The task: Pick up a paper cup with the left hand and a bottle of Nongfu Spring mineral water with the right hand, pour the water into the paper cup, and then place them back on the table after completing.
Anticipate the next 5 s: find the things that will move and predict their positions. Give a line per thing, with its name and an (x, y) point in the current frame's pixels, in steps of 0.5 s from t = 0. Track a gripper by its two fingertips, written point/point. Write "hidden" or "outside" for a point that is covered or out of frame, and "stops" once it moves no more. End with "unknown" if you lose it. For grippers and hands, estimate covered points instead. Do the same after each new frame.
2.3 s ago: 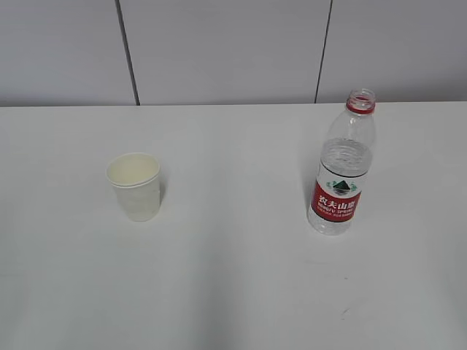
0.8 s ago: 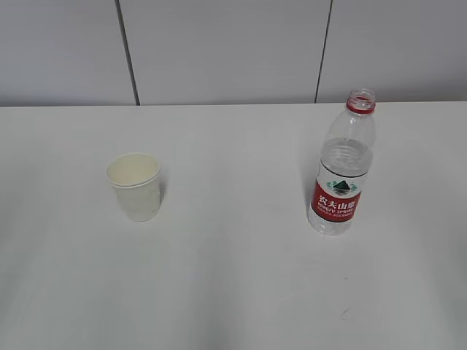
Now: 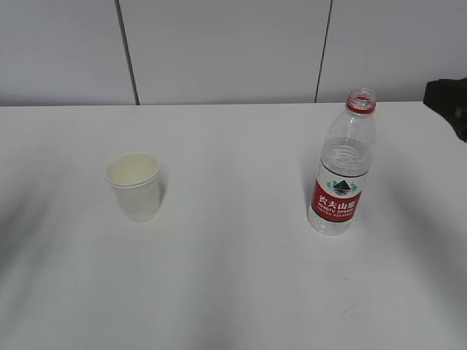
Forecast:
robot's left gripper: outside (11, 168)/(27, 170) (43, 187)/(58, 189) (44, 196)/(80, 206) (77, 215)/(109, 227) (111, 201)/(140, 214) (133, 190)/(162, 200) (131, 191)/(156, 198) stops
robot's right gripper: (433, 93)/outside (410, 83)/(456, 79) (403, 102)/(447, 97) (404, 102)/(448, 96) (406, 91)/(451, 83) (408, 84)/(453, 76) (409, 82)/(453, 75) (395, 105)/(439, 95) (375, 152)/(415, 144) (359, 199)/(395, 191) (358, 196)/(394, 190)

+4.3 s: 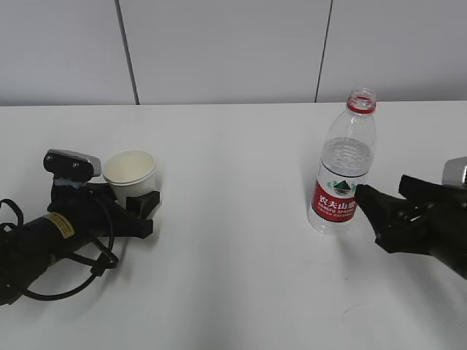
white paper cup: (132, 183) (132, 183) (132, 183) (132, 183) (132, 183) (132, 183) (138, 186) (146, 191) (168, 200) (188, 189) (200, 187)
clear water bottle with red label: (343, 166) (343, 166) (343, 166) (343, 165) (343, 165) (343, 164) (343, 163) (342, 163) (345, 165) (335, 147) (326, 130)
robot's left gripper: (132, 191)/(154, 197) (132, 191)/(154, 197) (132, 191)/(154, 197) (131, 191)/(154, 197) (131, 190)/(154, 197) (131, 190)/(154, 197) (131, 190)/(154, 197) (148, 197)/(168, 207) (170, 204)/(188, 217) (191, 192)/(208, 206) (205, 188)/(220, 202)
robot's right gripper: (360, 192)/(397, 185) (359, 197)/(395, 190) (347, 186)/(386, 178) (333, 170)/(372, 162) (318, 170)/(354, 162) (309, 168)/(345, 160) (314, 168)/(340, 162) (314, 170)/(339, 161) (318, 173)/(342, 160) (310, 160)/(331, 143) (304, 148)/(322, 127)

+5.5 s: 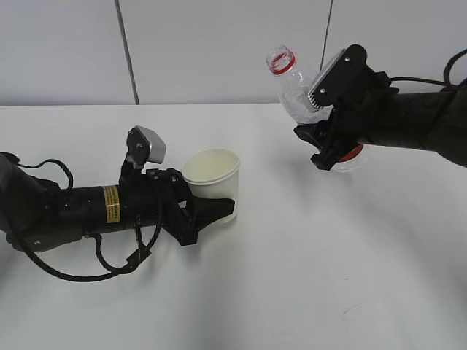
white paper cup: (212, 186) (216, 191) (218, 185) (221, 173) (229, 172) (229, 170) stops
clear water bottle with red label: (318, 113) (307, 111) (301, 110) (302, 107) (303, 105) (305, 101) (306, 100) (307, 98) stops
robot's left gripper: (217, 192)/(229, 205) (221, 196)/(232, 210) (222, 193)/(233, 207) (222, 173)/(234, 186) (230, 179)/(242, 193) (231, 176)/(243, 190) stops
robot's right gripper: (300, 129)/(317, 106) (290, 126)/(301, 98) (292, 126)/(299, 97) (293, 123)/(300, 93) (294, 122)/(299, 92) (300, 116)/(302, 85) (305, 110)/(306, 79) stops

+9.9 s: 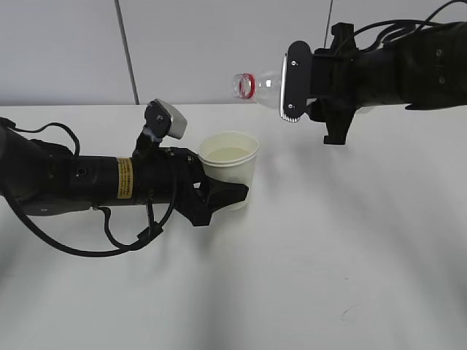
white paper cup: (228, 170) (228, 171) (225, 170) (196, 157) (166, 146) (146, 134) (136, 132) (134, 142) (135, 148) stops
clear water bottle with red label: (306, 92) (303, 88) (306, 85) (298, 101) (312, 90) (317, 92) (312, 96) (309, 95) (309, 94) (307, 99) (304, 108)
robot's left gripper: (230, 176)/(243, 190) (229, 177)/(242, 191) (226, 176)/(239, 189) (196, 163)/(210, 174) (168, 152)/(182, 160) (147, 141)/(163, 149) (136, 141)/(154, 147) (135, 151)/(153, 156) (136, 156)/(154, 161) stops
robot's right gripper: (304, 105)/(306, 78) (291, 105)/(302, 81) (288, 103)/(305, 84) (279, 117)/(296, 101) (288, 106)/(306, 95) (296, 101)/(313, 94) (289, 109)/(305, 103) (287, 107)/(302, 99) (287, 106)/(303, 98) (282, 122)/(297, 114) (282, 124)/(296, 117)

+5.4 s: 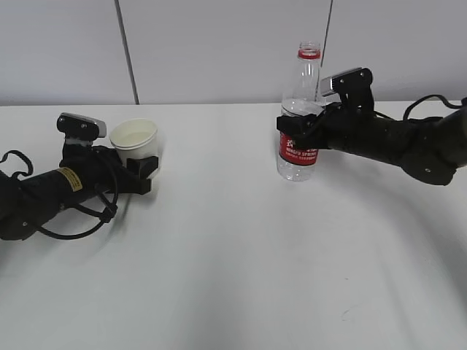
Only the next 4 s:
robot's left gripper: (136, 156)/(154, 161) (136, 156)/(154, 161) (136, 155)/(155, 161) (131, 152)/(156, 159) (130, 150)/(156, 157) (129, 153)/(155, 160) (129, 154)/(155, 161) (128, 151)/(154, 159) (119, 150)/(146, 158)

